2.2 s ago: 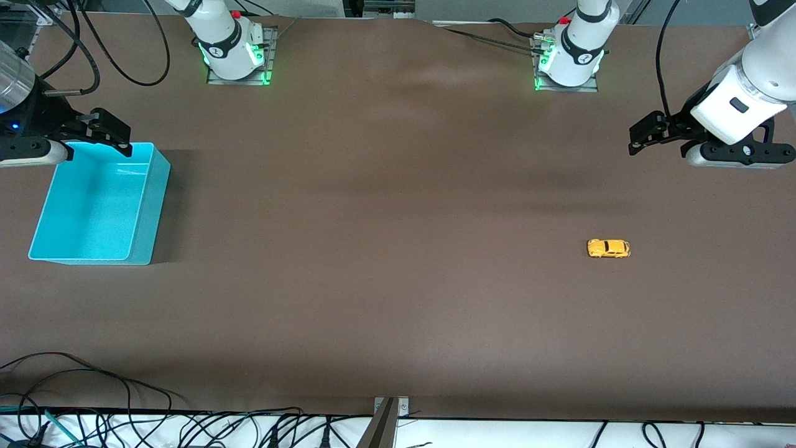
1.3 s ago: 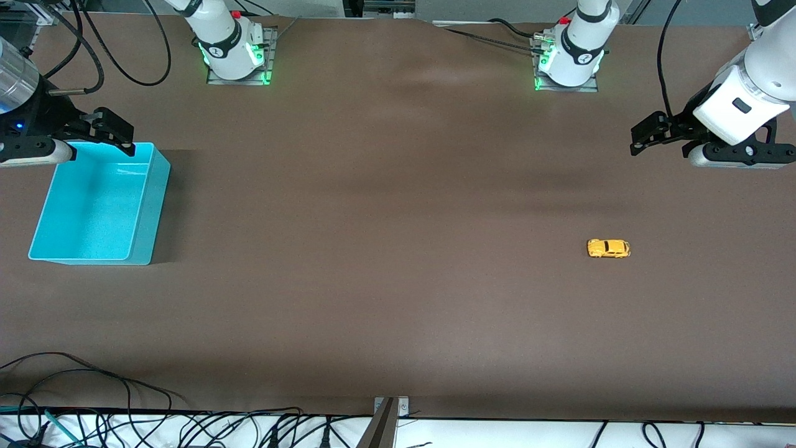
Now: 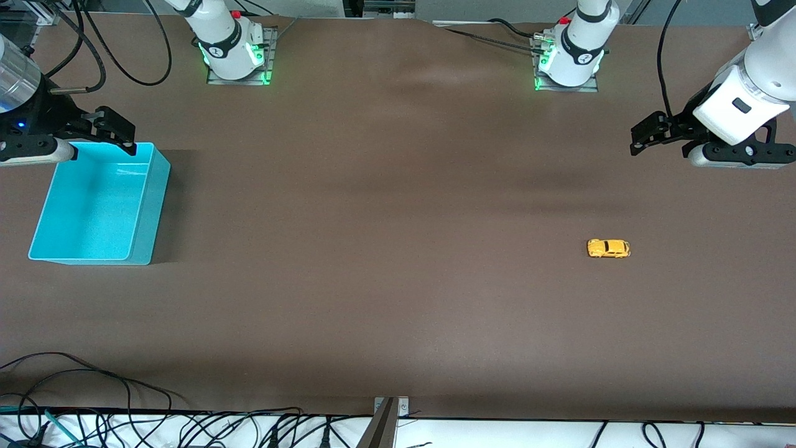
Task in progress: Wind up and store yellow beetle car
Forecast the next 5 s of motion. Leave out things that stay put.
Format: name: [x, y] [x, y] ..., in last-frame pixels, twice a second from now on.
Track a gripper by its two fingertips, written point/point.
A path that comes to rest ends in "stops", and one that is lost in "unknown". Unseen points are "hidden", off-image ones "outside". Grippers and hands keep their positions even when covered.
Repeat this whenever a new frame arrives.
robot's left gripper: [635, 150]/[682, 152] [634, 150]/[682, 151] [635, 150]/[682, 152] [634, 150]/[682, 152] [633, 150]/[681, 152] [635, 151]/[683, 153] [637, 153]/[684, 154] [637, 154]/[684, 155] [647, 159]/[693, 162] [669, 173]/[712, 192] [659, 199]/[693, 227]

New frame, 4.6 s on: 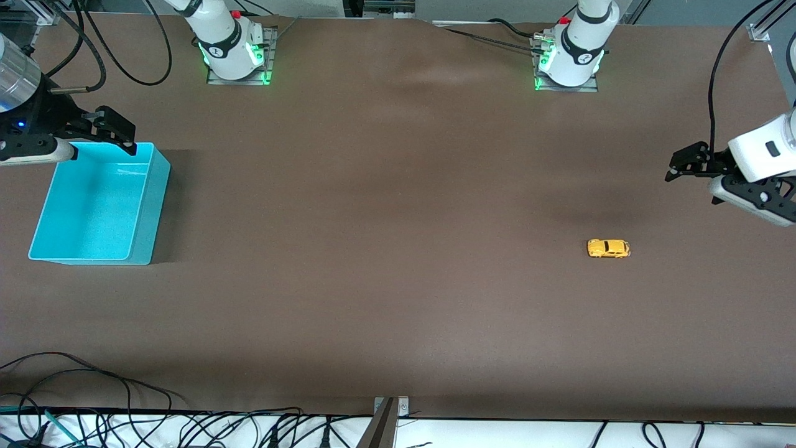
yellow beetle toy car: [608, 249] [608, 249] [608, 249] [608, 249] [608, 249] [608, 249] [607, 248] [607, 248] [613, 248] [636, 248] [659, 249]
robot's left gripper: [669, 177]/[712, 198] [657, 203]/[690, 232] [638, 229]/[660, 260] [622, 236]/[635, 268] [615, 232]/[623, 263] [612, 231]/[619, 261] [609, 239]/[612, 254] [609, 239]/[611, 254] [614, 240]/[615, 254] [641, 241]/[643, 256] [664, 243]/[666, 257]

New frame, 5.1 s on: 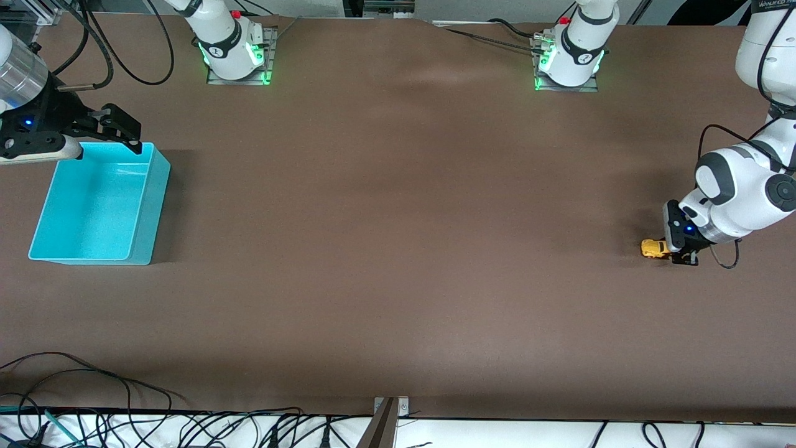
yellow beetle toy car: [662, 249] [672, 250] [674, 250] [674, 250] [664, 250] [636, 248] [526, 236] [391, 222] [302, 214] [242, 208] [224, 207]
robot's left gripper: [666, 243]/[668, 257] [677, 244]/[680, 258] [678, 244]/[681, 258] [678, 244]/[681, 258] [678, 244]/[681, 259] [691, 234]/[696, 266] [714, 223]/[723, 259] [720, 203]/[740, 240] [717, 180]/[748, 213] [664, 169]/[704, 194] [632, 157]/[680, 169]

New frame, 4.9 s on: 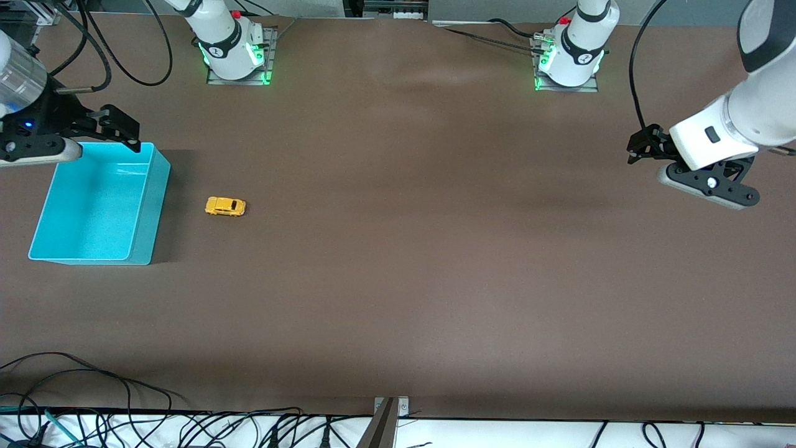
yellow beetle toy car: [225, 207] [223, 207] [223, 207] [223, 207] [223, 207] [223, 207] [223, 207] [219, 204] [185, 188] [131, 176] [92, 171]
robot's left gripper: [633, 159]/[680, 175] [651, 133]/[702, 143] stops
robot's right gripper: [83, 153]/[136, 148] [128, 179]/[176, 173] [189, 203]/[227, 191] [198, 190]/[222, 164] [207, 216]/[219, 186] [226, 221]/[236, 191] [220, 219]/[227, 195] [218, 214]/[222, 200] [190, 189]/[193, 172] [131, 181]/[131, 165] [87, 180]/[85, 164]

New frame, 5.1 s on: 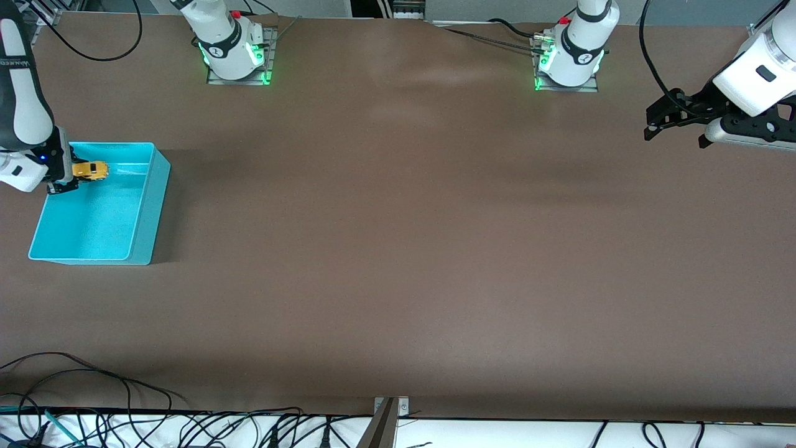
yellow beetle toy car: [88, 171] [109, 180] stops
robot's right gripper: [88, 181]/[86, 165] [112, 190]/[110, 175] [113, 192]/[110, 172] [91, 195]/[91, 162] [94, 188]/[115, 155] [94, 187]/[118, 154] [94, 187]/[118, 154] [97, 183]/[126, 153] [97, 183]/[127, 154] stops

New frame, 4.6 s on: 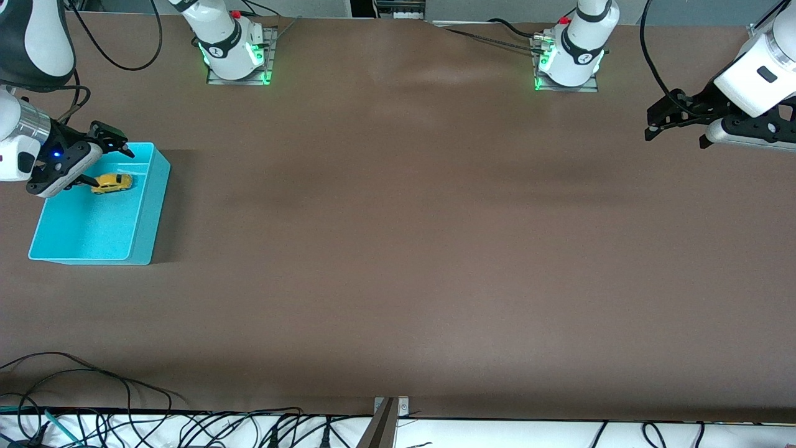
robot's right gripper: [98, 183]/[129, 155] [100, 183]/[132, 157] [100, 183]/[132, 157] [102, 182]/[136, 159] [102, 182]/[137, 160] [102, 182]/[137, 160] [103, 181]/[140, 163] [103, 181]/[140, 163] [104, 180]/[141, 165] [108, 175]/[153, 165] [114, 151]/[164, 146]

